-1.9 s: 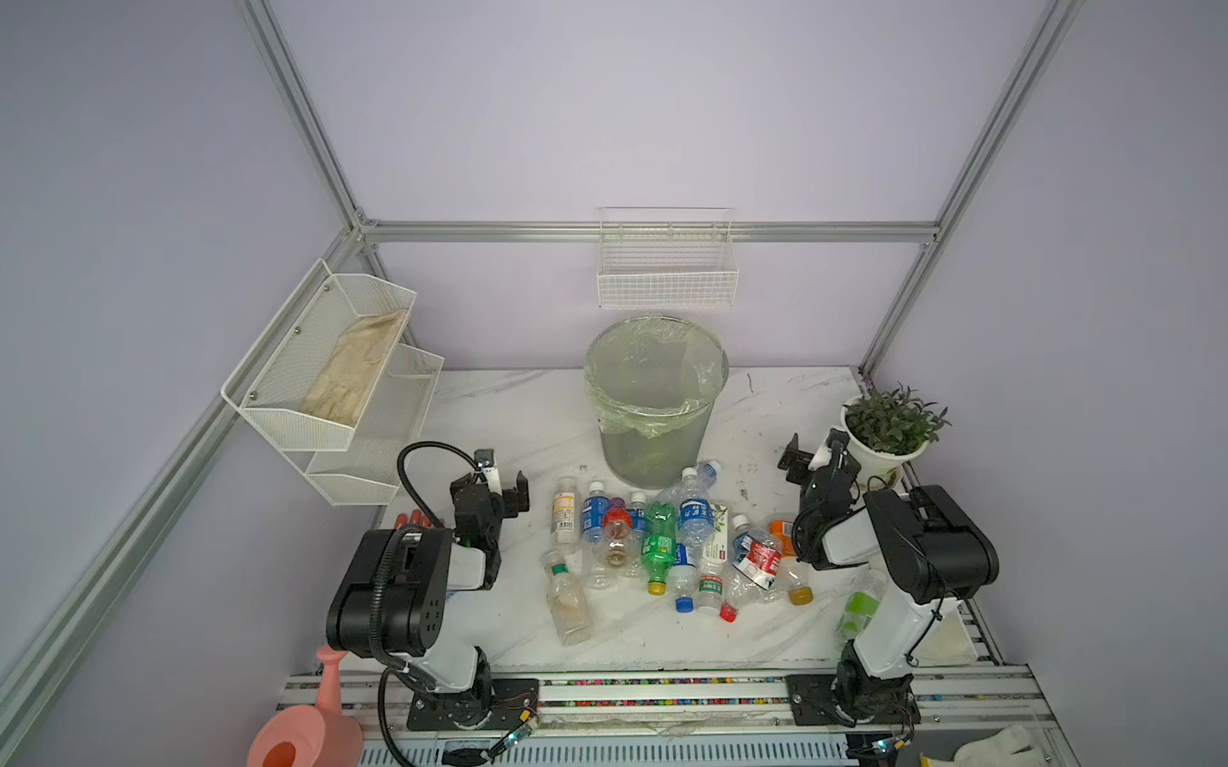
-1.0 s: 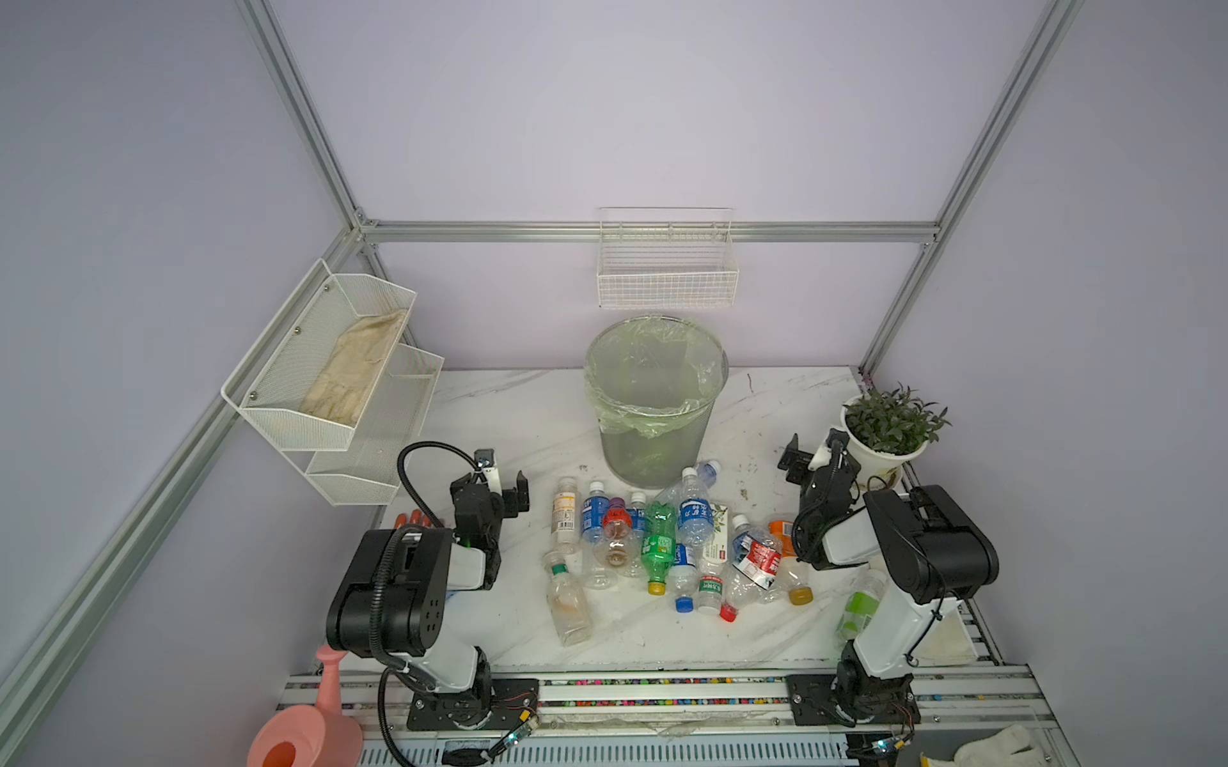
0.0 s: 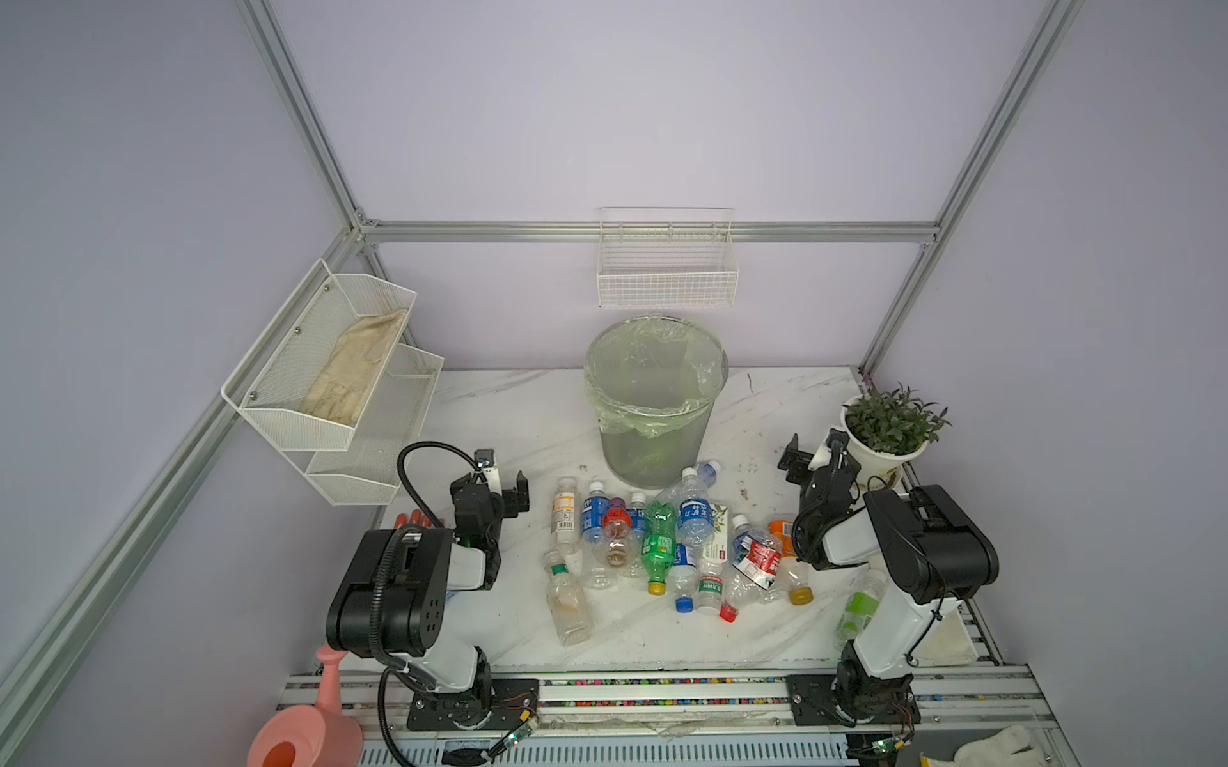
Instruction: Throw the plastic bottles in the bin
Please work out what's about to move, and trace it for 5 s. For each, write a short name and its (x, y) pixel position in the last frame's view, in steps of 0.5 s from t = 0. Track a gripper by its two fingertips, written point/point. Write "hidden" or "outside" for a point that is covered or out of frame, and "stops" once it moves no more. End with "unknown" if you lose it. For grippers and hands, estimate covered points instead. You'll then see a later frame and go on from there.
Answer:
robot's left gripper: (472, 475)/(519, 474) (472, 475)/(519, 473) (472, 475)/(519, 474) (472, 475)/(519, 474) (472, 475)/(519, 474) (472, 475)/(519, 474) (472, 475)/(519, 474) (472, 478)/(520, 476) (463, 461)/(513, 459) (428, 435)/(491, 429) (458, 495)/(514, 491)
robot's right gripper: (795, 436)/(841, 447) (795, 436)/(841, 447) (795, 436)/(841, 447) (795, 436)/(841, 447) (795, 436)/(841, 447) (795, 436)/(841, 447) (795, 436)/(841, 447) (795, 436)/(841, 447) (795, 436)/(841, 447) (796, 436)/(843, 448) (833, 355)/(873, 380)

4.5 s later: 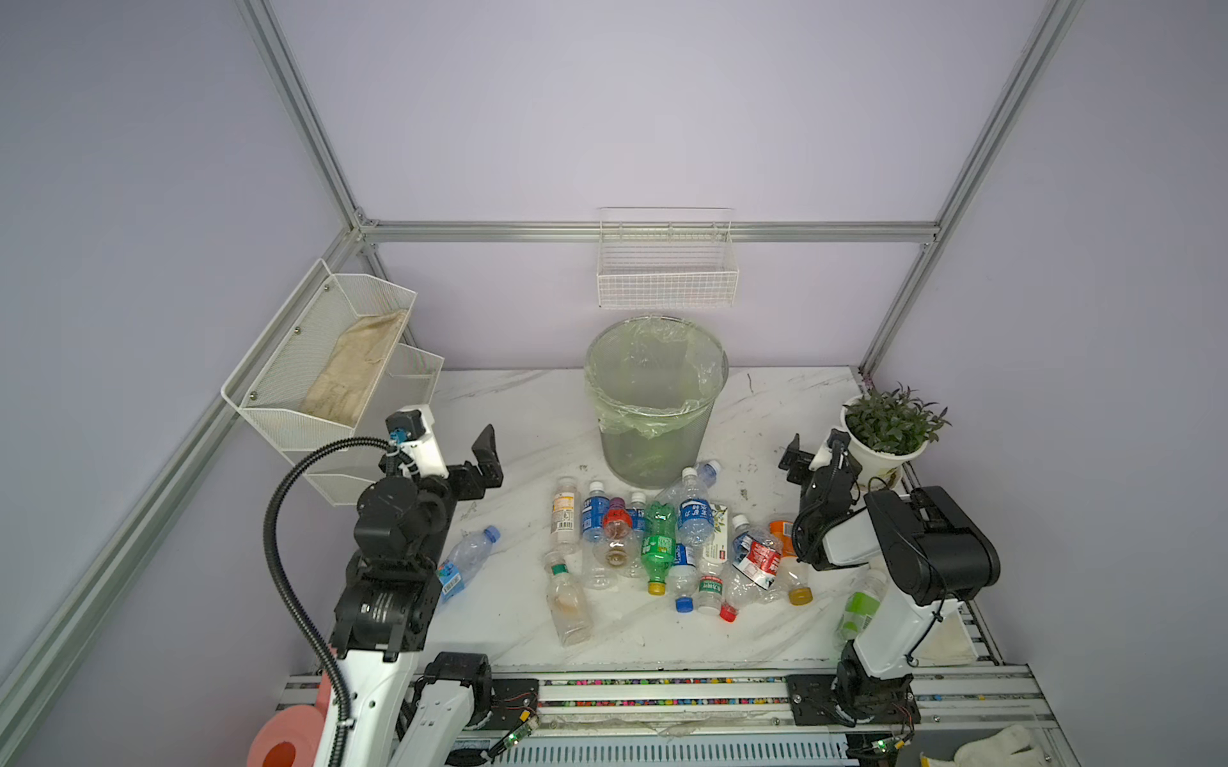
red-capped bottle with red label: (752, 571) (752, 571) (752, 571) (752, 571) (752, 571) (752, 569) (750, 566) (752, 518) (797, 404) (767, 352) (678, 381)
robot's left gripper: (428, 435)/(491, 429) (458, 495)/(514, 491) (466, 497)/(521, 494) (469, 497)/(524, 494) (471, 497)/(525, 494) (473, 497)/(527, 494) (475, 497)/(529, 495) (477, 498)/(531, 496) (479, 498)/(533, 497) stops
robot's right gripper: (796, 436)/(843, 448) (833, 355)/(873, 380) (793, 470)/(827, 491) (769, 526)/(803, 545) (743, 545)/(781, 562) (751, 549)/(779, 563) (757, 549)/(774, 558) (767, 504)/(783, 513) (810, 386)/(827, 393) (780, 339)/(800, 344) (665, 299)/(721, 306)

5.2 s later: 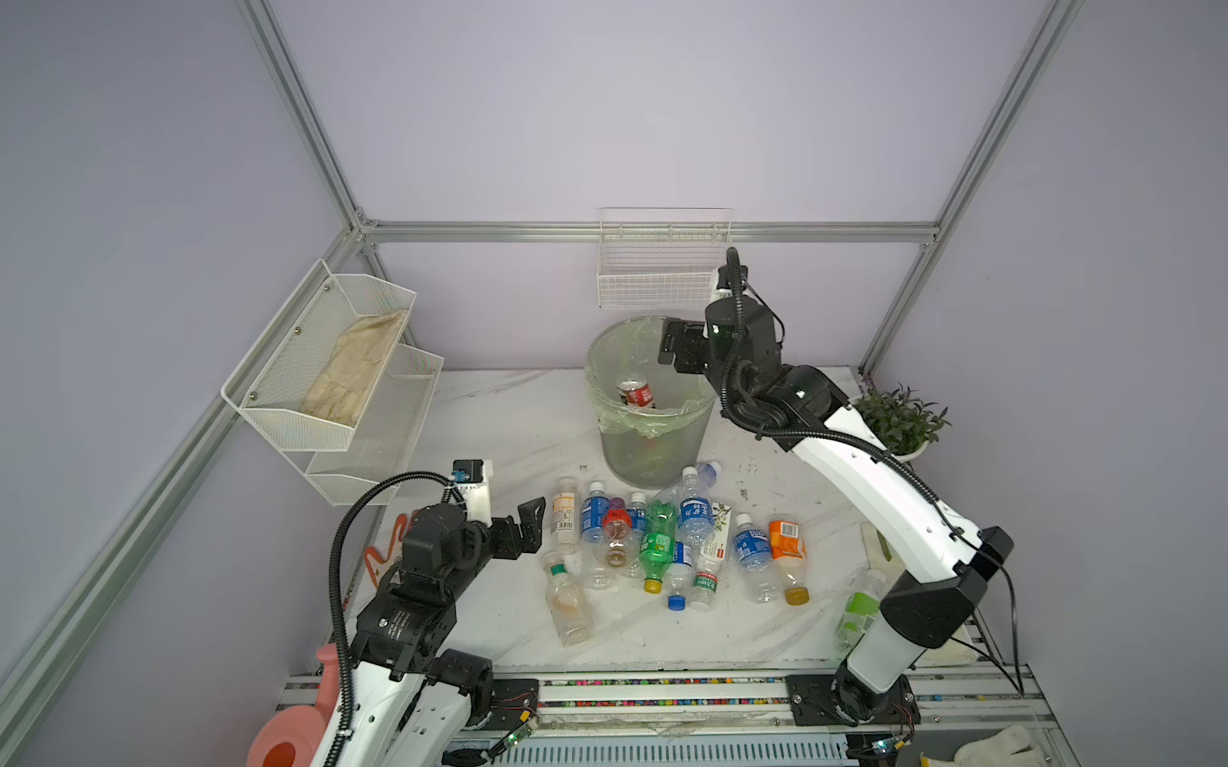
red-capped bottle with red label: (639, 397) (643, 416) (646, 435) (649, 447) stops
robot's left gripper: (491, 499)/(544, 501) (493, 500)/(546, 502) (500, 501)/(552, 505) (509, 503)/(560, 510) (516, 506)/(567, 515) stops
robot's right gripper: (665, 323)/(723, 327) (712, 321)/(771, 331) (743, 393)/(799, 405) (732, 468)/(784, 478) (727, 507)/(774, 516) (724, 528)/(768, 537) (721, 540)/(759, 549) (717, 546)/(750, 555) (708, 549)/(739, 556) stops

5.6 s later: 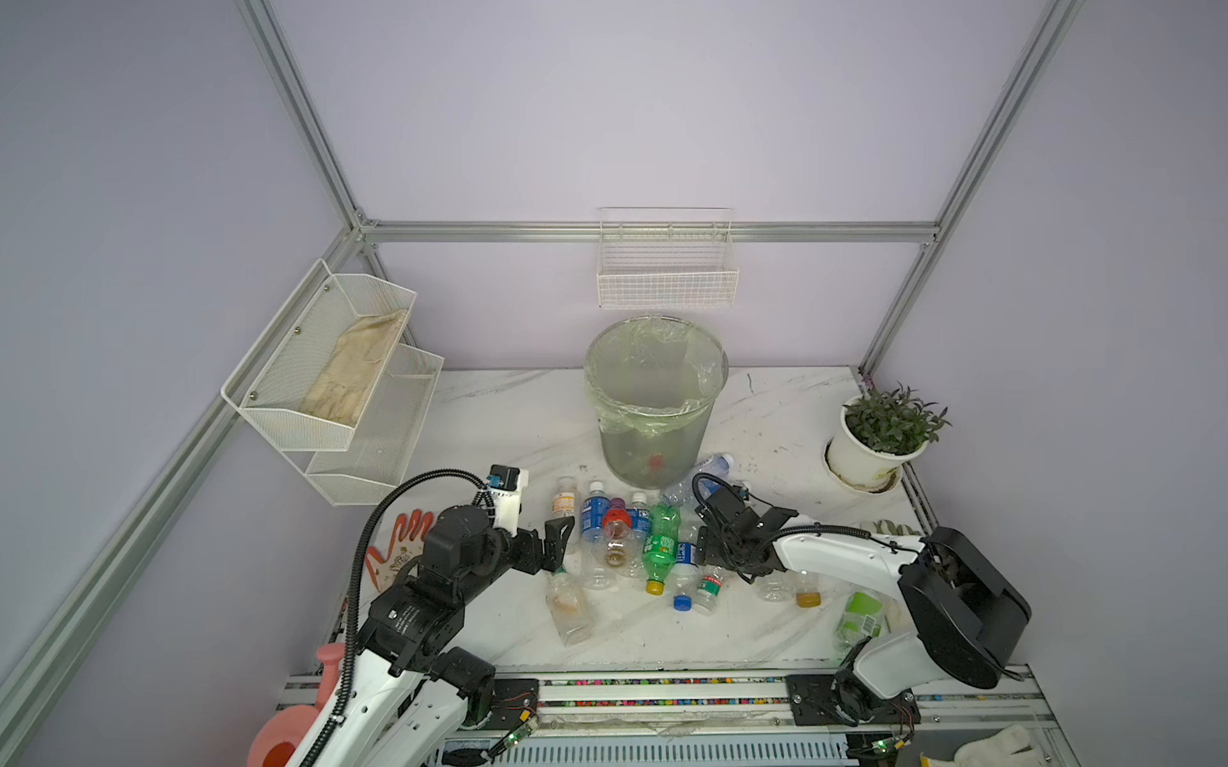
white-labelled bottle with green band: (719, 558) (721, 558) (725, 562) (729, 560) (734, 526) (738, 492) (743, 458) (711, 416) (679, 374) (636, 357) hidden
green bottle with yellow cap: (660, 546) (662, 548) (666, 554) (666, 560) (676, 564) (686, 568) (697, 571) stops
blue-capped Pepsi bottle: (685, 566) (689, 566) (695, 568) (697, 568) (707, 569) (718, 571) (729, 573) stops
small bottle with blue label: (637, 533) (637, 533) (641, 533) (641, 535) (648, 537) (655, 539) stops
robot's right gripper: (702, 550)/(742, 557) (707, 548)/(743, 555) (714, 548)/(741, 554) (716, 545)/(743, 552) (716, 519)/(743, 527) (726, 477)/(752, 484) (728, 436)/(755, 442) (719, 388)/(745, 394) (680, 348)/(708, 354) (621, 313)/(671, 324) (659, 314)/(712, 327)

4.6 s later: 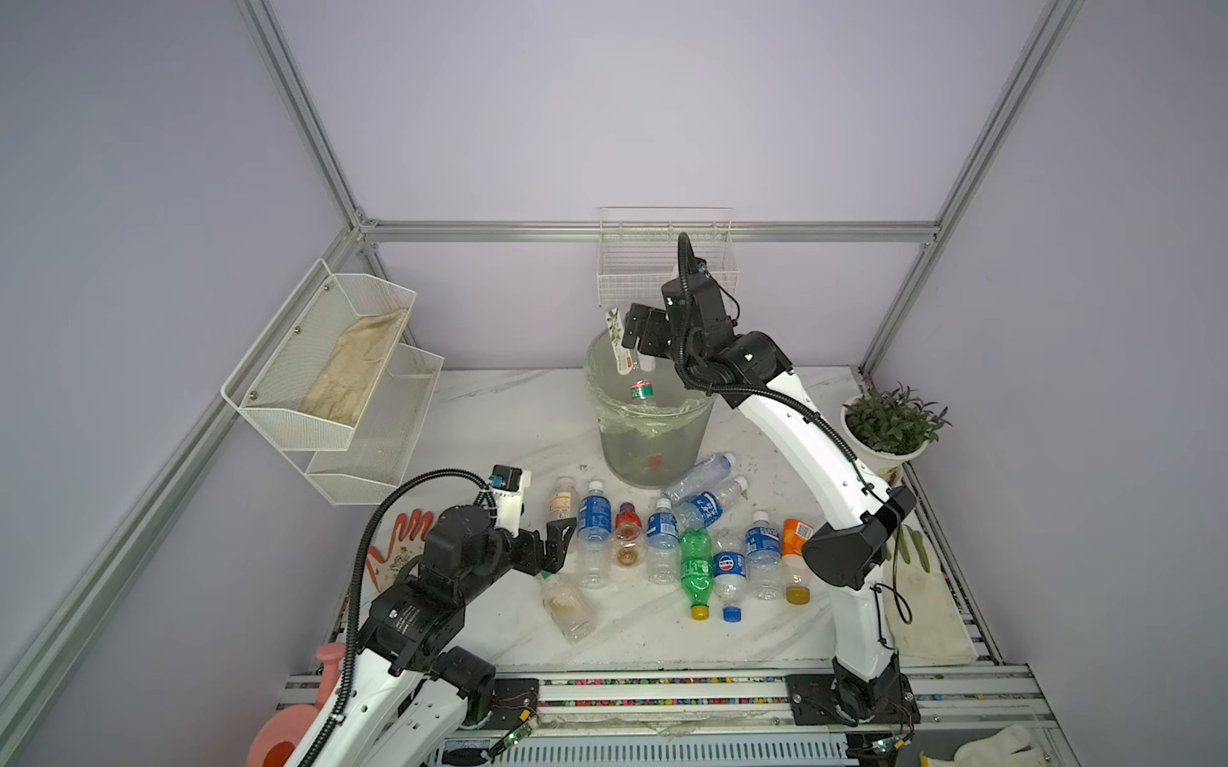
clear square bottle with green neck: (566, 602) (566, 602) (566, 602) (566, 602) (566, 602) (566, 602) (566, 602) (566, 603) (566, 604) (563, 604) (554, 573)
robot's left gripper: (526, 508)/(575, 522) (526, 508)/(575, 522) (527, 509)/(576, 522) (530, 514)/(578, 519) (539, 533)/(586, 528) (549, 538)/(591, 529) (529, 589)/(568, 570) (540, 611)/(577, 592) (558, 609)/(587, 593) (555, 610)/(583, 594) (542, 594)/(572, 579)
robot's right gripper: (625, 318)/(676, 328) (659, 318)/(712, 330) (674, 365)/(726, 374) (723, 408)/(774, 420) (716, 436)/(766, 445) (716, 452)/(765, 460) (716, 457)/(765, 465) (716, 463)/(765, 473) (719, 466)/(768, 477) stops

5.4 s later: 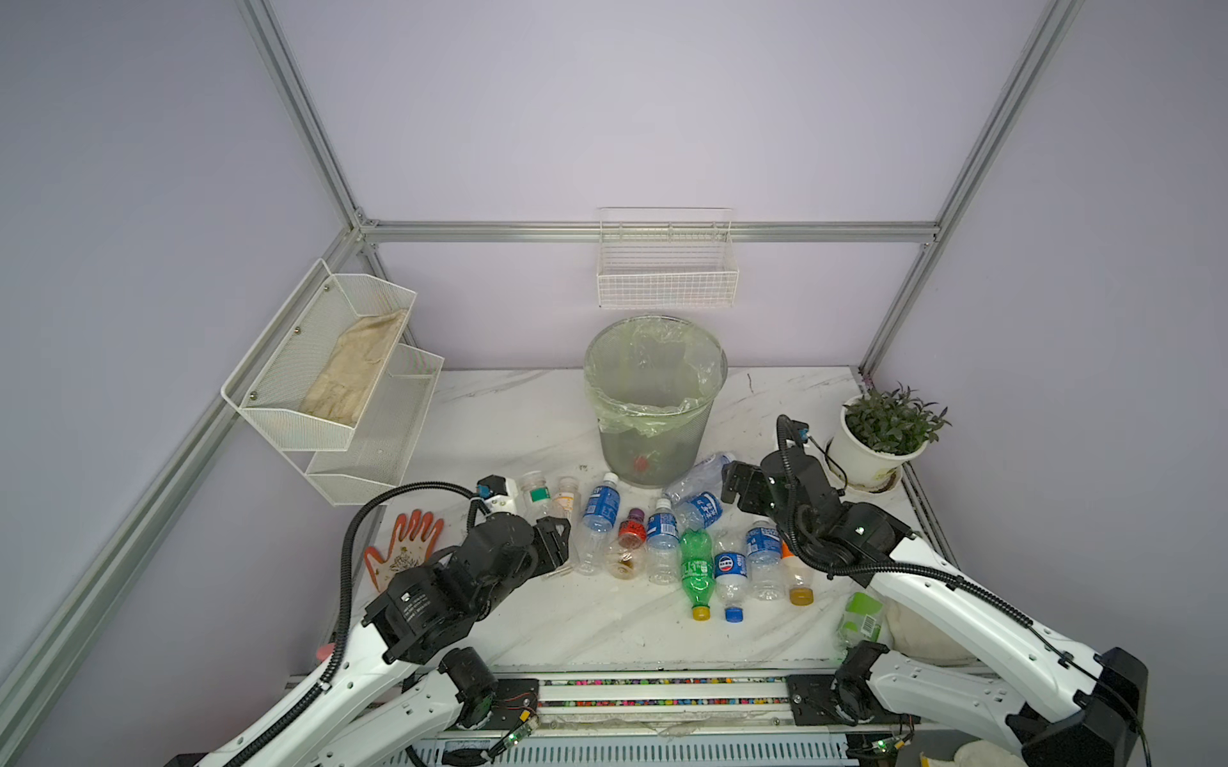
clear square bottle with green neck: (543, 523) (514, 451) (517, 390) (572, 352) (637, 312) (666, 287) (668, 300) hidden hidden hidden hidden
robot's left gripper: (534, 535)/(566, 524) (502, 459)/(541, 455) (501, 396)/(544, 398) (550, 354)/(595, 362) (612, 310)/(656, 321) (653, 290)/(692, 300) (643, 299)/(678, 305) (640, 324)/(691, 336) (626, 282)/(689, 297) (547, 345)/(614, 360) (498, 440)/(561, 442)
robot's right gripper: (724, 468)/(773, 479) (725, 471)/(774, 482) (724, 484)/(771, 496) (721, 487)/(767, 499) (722, 509)/(767, 520) (731, 511)/(773, 524) (734, 513)/(776, 527) (740, 516)/(781, 531) (742, 521)/(784, 536) (735, 522)/(781, 536) (722, 516)/(768, 528)

